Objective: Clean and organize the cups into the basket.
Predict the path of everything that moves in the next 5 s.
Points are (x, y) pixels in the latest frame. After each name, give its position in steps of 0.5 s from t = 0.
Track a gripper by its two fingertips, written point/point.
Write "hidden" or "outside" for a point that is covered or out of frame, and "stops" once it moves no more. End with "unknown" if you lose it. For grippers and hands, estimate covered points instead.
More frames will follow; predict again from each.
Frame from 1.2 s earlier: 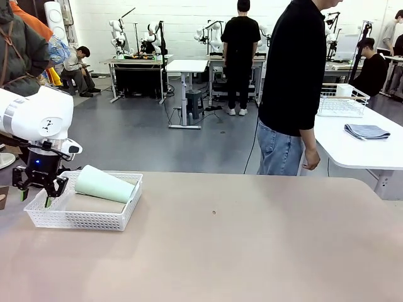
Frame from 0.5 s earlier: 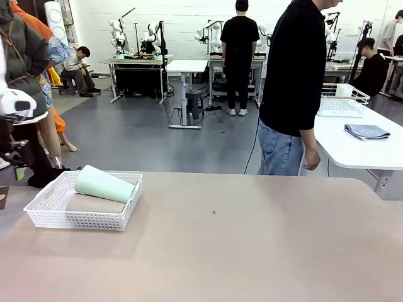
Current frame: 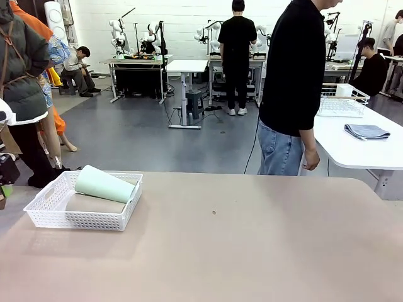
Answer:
robot's left gripper: (6, 194)/outside (8, 193)/outside outside outside outside outside outside outside outside outside outside

